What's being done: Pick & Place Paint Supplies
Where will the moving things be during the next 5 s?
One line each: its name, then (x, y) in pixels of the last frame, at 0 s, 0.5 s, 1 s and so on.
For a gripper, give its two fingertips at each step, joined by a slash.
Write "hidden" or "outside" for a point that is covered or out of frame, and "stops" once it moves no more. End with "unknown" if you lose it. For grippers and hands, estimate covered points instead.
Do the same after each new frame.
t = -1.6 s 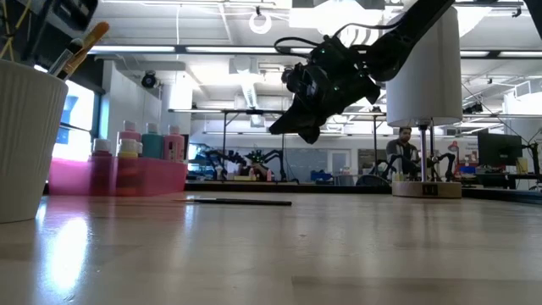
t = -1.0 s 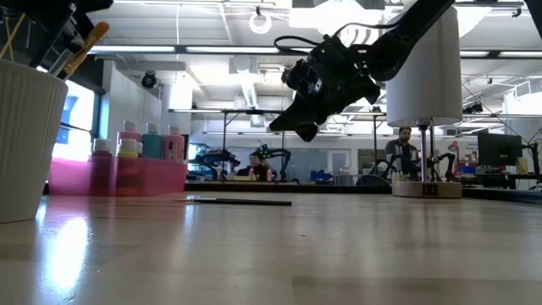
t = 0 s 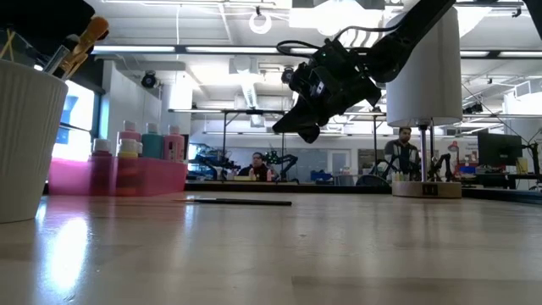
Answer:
black-handled paintbrush: (234, 202) (234, 202) (234, 202) (234, 202) (234, 202) (234, 202) (234, 202) (240, 201) (248, 201) (252, 200) (254, 199)
thin black paintbrush: (230, 199) (230, 199) (230, 199) (230, 199) (230, 199) (230, 199) (230, 199) (234, 198) (238, 198) (239, 196) (240, 193)
robot's left gripper: (105, 29)/(92, 10) outside outside (167, 15)/(167, 14) (181, 43)/(181, 43) (188, 52)/(188, 52) (186, 54)/(186, 54) (186, 57)/(186, 56) (186, 56)/(186, 56) (186, 57)/(186, 57) (187, 77)/(187, 76)
robot's right gripper: (274, 127)/(274, 127) (273, 126)/(273, 126) (276, 128)/(276, 128) (271, 135)/(271, 135) (267, 135)/(267, 135) (248, 122)/(248, 122) (232, 147)/(232, 147) (233, 175)/(233, 175) (236, 202)/(236, 202) (237, 195)/(237, 195) (253, 136)/(253, 136)

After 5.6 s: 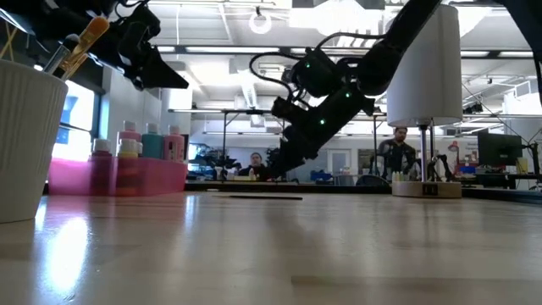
robot's left gripper: (189, 86)/(189, 86) (189, 83)/(189, 83) (189, 81)/(189, 81) (188, 82)/(188, 82) (192, 86)/(192, 86) (210, 115)/(210, 115) (217, 144)/(217, 144) stops
robot's right gripper: (265, 173)/(265, 173) (265, 176)/(268, 176) (265, 137)/(265, 138) (291, 99)/(291, 99) (344, 48)/(344, 48) (374, 36)/(374, 36) (373, 41)/(373, 41) stops

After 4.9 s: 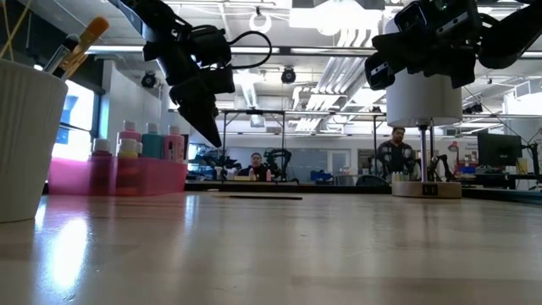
black-handled paintbrush: (257, 197) (257, 197) (257, 197) (257, 197) (257, 197) (257, 197) (257, 197) (255, 193) (253, 189) stops
robot's left gripper: (219, 146)/(219, 146) (218, 156)/(216, 155) (217, 188)/(216, 188) (214, 196)/(213, 196) (206, 207)/(204, 207) (204, 208)/(204, 208) (204, 208)/(204, 208) (204, 193)/(204, 193) stops
robot's right gripper: (373, 41)/(373, 41) (373, 42)/(373, 42) (373, 42)/(373, 42) (373, 43)/(373, 43) (373, 43)/(373, 43) (373, 43)/(373, 43) (373, 43)/(373, 43) (374, 43)/(374, 43) (373, 43)/(373, 43) (382, 19)/(382, 19) outside

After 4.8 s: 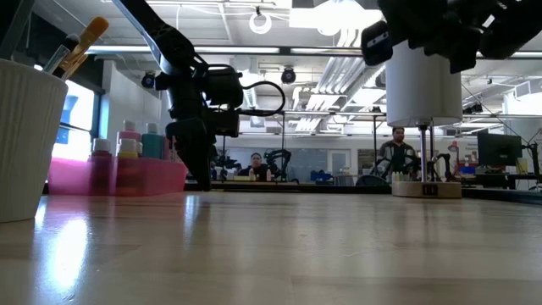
robot's right gripper: (378, 1)/(378, 1) outside outside (336, 77)/(336, 77) (296, 121)/(296, 121) (266, 146)/(266, 146) (273, 173)/(273, 173) (269, 176)/(267, 170) (273, 181)/(271, 169) (278, 196)/(276, 185) (276, 193)/(276, 192)

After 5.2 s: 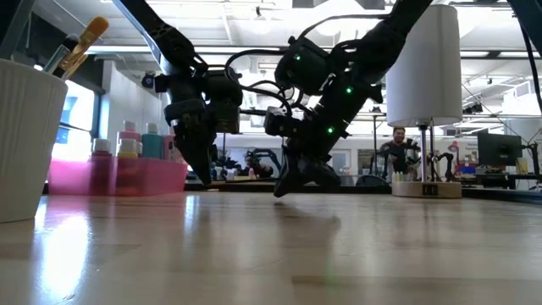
black-handled paintbrush: (252, 182) (252, 182) (257, 186) (255, 186) (252, 157) (252, 99) (253, 33) (238, 34) (227, 28) (236, 20) (247, 16)
robot's left gripper: (207, 184)/(207, 184) (207, 184)/(207, 184) (207, 188)/(206, 186) (212, 147)/(211, 146) (196, 154)/(196, 154) (213, 119)/(213, 119) (212, 93)/(211, 93) (215, 47)/(214, 47) (215, 39)/(214, 39) (217, 38)/(212, 34) (218, 34)/(213, 30)
robot's right gripper: (276, 193)/(275, 193) (275, 194)/(275, 194) (284, 197)/(284, 197) (283, 194)/(283, 194) (282, 180)/(282, 180) (273, 128)/(273, 128) (272, 66)/(272, 66) (252, 57)/(252, 57) (243, 58)/(243, 58) (248, 57)/(248, 57) (264, 43)/(264, 43)

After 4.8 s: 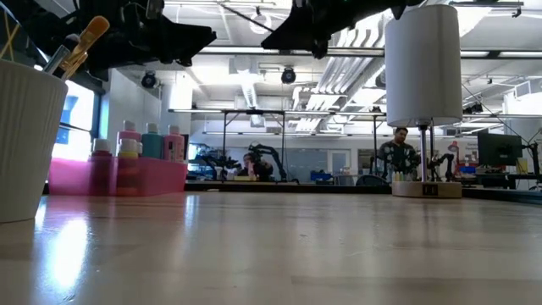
black-handled paintbrush: (248, 19) (245, 13) (242, 13) (239, 20) (239, 26) (239, 25) (239, 31) (240, 37) (205, 26) (159, 3) hidden
robot's left gripper: (218, 34)/(213, 29) (218, 38)/(213, 34) (218, 41)/(213, 37) (218, 45)/(214, 40) (215, 19)/(210, 14) (228, 4)/outside (231, 2)/outside (231, 4)/(230, 4) (209, 17)/(209, 17) outside outside
robot's right gripper: (264, 45)/(264, 45) (263, 40)/(263, 40) (262, 37)/(262, 38) (251, 48)/(251, 48) (249, 51)/(249, 51) (248, 51)/(248, 51) (249, 52)/(249, 52) (249, 54)/(249, 55) (278, 60)/(279, 69) (288, 79)/(288, 85) (288, 80)/(289, 85)

